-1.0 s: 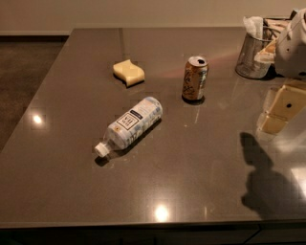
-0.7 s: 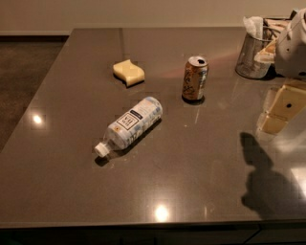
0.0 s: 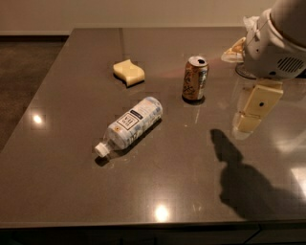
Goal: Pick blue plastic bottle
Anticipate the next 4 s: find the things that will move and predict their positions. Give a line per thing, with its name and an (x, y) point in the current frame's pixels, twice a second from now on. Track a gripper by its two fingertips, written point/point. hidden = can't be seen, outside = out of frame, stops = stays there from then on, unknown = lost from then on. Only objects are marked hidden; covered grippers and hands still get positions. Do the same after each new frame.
blue plastic bottle: (131, 125) (131, 125) (131, 125) (131, 125) (131, 125) (131, 126) (133, 120) (134, 111) (134, 103)
robot gripper: (239, 136)/(223, 58) (211, 141)/(185, 71) (182, 146)/(147, 84) (161, 149)/(119, 94) (153, 149)/(110, 100) (151, 143)/(119, 106) (150, 134)/(126, 104) (150, 121)/(132, 97) (151, 111)/(134, 87)

